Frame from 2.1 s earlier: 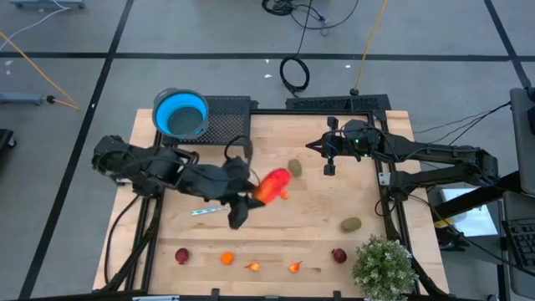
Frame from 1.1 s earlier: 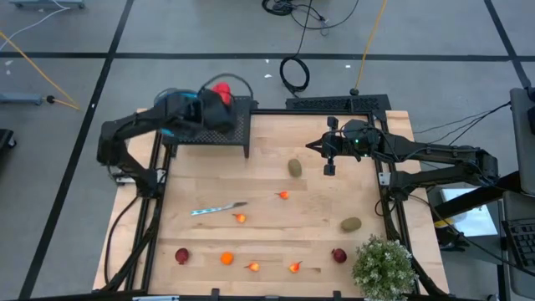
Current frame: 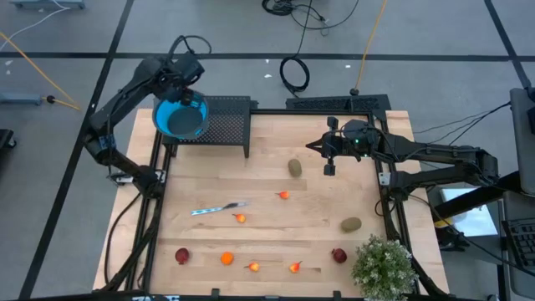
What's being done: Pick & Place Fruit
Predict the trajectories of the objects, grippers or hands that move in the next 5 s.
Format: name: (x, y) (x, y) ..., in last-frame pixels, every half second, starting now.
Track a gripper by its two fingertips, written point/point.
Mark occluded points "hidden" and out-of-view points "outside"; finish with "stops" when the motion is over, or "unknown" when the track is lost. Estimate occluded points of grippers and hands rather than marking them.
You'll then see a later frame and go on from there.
red and yellow mango: (184, 95) (178, 101) (179, 101) (180, 105) (182, 110) (184, 114) (184, 118) stops
robot's left gripper: (171, 98)/(181, 102) (164, 108)/(174, 111) (166, 109)/(176, 113) (171, 115)/(181, 119) (173, 117)/(183, 121) (172, 119)/(182, 123) (173, 121)/(182, 126) (172, 120)/(184, 127) (166, 107)/(183, 114) (180, 98)/(196, 107) (206, 110)/(216, 122)

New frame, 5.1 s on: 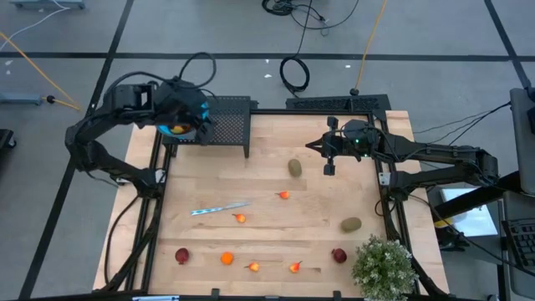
robot's left gripper: (208, 112)/(218, 123) (216, 123)/(219, 128) (224, 136)/(225, 136) (222, 148)/(222, 148) (208, 154)/(208, 154) (198, 161)/(198, 161) (196, 167)/(196, 167) stops
robot's right gripper: (306, 146)/(306, 146) (306, 146)/(306, 146) (306, 146)/(306, 146) (306, 146)/(306, 146) (299, 152)/(299, 149) (287, 154)/(288, 149) (292, 168)/(295, 159) (292, 169)/(294, 158) (289, 169)/(296, 157) (285, 171)/(294, 156) (289, 167)/(300, 152)

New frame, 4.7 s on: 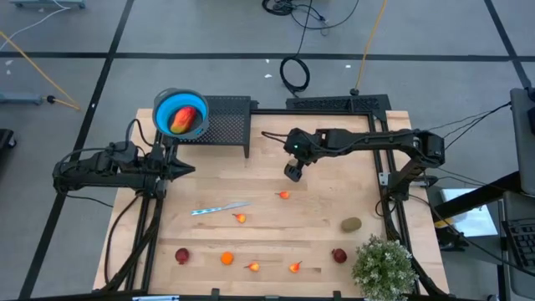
brown kiwi: (294, 167) hidden hidden hidden hidden (294, 167) (295, 167) (294, 165) (278, 167) (267, 166) (268, 165)
robot's right gripper: (285, 171)/(294, 156) (290, 164)/(302, 151) (292, 164)/(306, 152) (291, 166)/(304, 155) (289, 172)/(301, 161) (290, 174)/(302, 163) (295, 175)/(303, 167) (295, 171)/(301, 166) (278, 174)/(281, 169) (270, 174)/(267, 170) (272, 172)/(267, 167)

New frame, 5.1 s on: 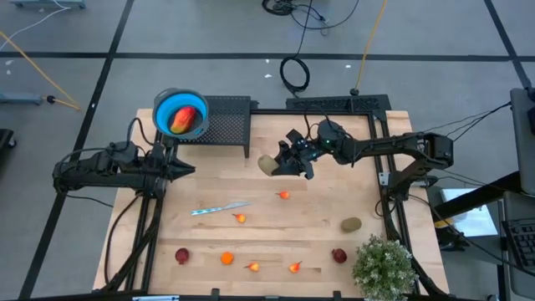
brown kiwi: (268, 165) (263, 154) (267, 153) (270, 152) (273, 151) (273, 156) (273, 159) (272, 159) (271, 160) stops
robot's left gripper: (196, 169)/(196, 171) (204, 164)/(204, 165) (227, 161)/(227, 162) (244, 160)/(243, 166) (261, 158)/(261, 169) (267, 157)/(268, 168) (267, 157)/(268, 168) (268, 154)/(270, 169) (270, 152)/(272, 168) (270, 155)/(272, 163) (267, 150)/(270, 158)
robot's right gripper: (271, 172)/(267, 167) (264, 161)/(264, 154) (263, 155)/(263, 147) (266, 159)/(264, 151) (275, 160)/(272, 151) (274, 171)/(272, 162) (273, 168)/(271, 159) (272, 166)/(271, 156) (272, 165)/(271, 157) (271, 167)/(271, 158) (275, 175)/(275, 163)

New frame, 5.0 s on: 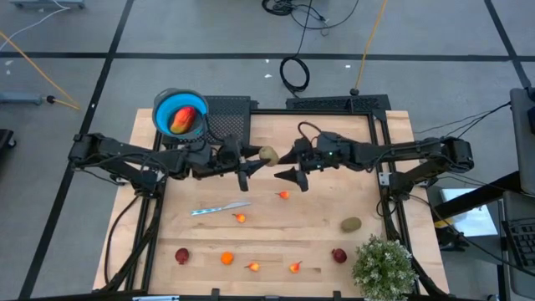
brown kiwi: (268, 156) (247, 138) (231, 129) (215, 121) (200, 112) (196, 111) (193, 110) hidden hidden hidden (193, 114)
robot's left gripper: (267, 150)/(270, 158) (244, 131)/(249, 139) (215, 116)/(223, 123) (209, 110)/(216, 116) (198, 109)/(206, 114) (190, 109)/(198, 114) (187, 111)/(195, 116) (189, 113)/(197, 118) (189, 117)/(197, 122) (189, 117)/(199, 124) (185, 112)/(196, 120)
robot's right gripper: (275, 175)/(275, 163) (285, 179)/(286, 171) (289, 167)/(289, 166) (292, 156)/(292, 156) (308, 153)/(308, 153) (319, 155)/(319, 155) stops

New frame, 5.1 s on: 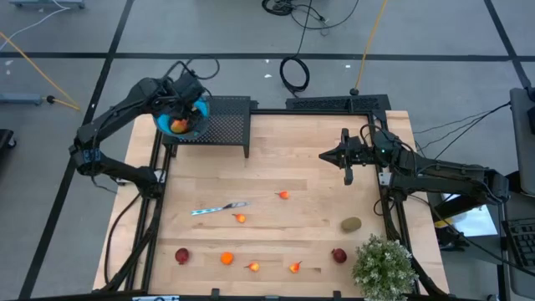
robot's left gripper: (185, 109)/(196, 117) (183, 108)/(194, 116) (196, 103)/(206, 112) (209, 119)/(209, 120) (214, 132)/(215, 132) (211, 144)/(211, 145) (205, 150)/(205, 150) (200, 150)/(200, 151) stops
robot's right gripper: (319, 156)/(319, 156) (319, 156)/(319, 156) (319, 156)/(319, 155) (320, 163)/(320, 163) (320, 176)/(320, 176) (323, 192)/(323, 192) (339, 217)/(339, 217) (354, 224)/(354, 224) (360, 227)/(358, 223) (364, 234)/(361, 223) (364, 234)/(361, 223)

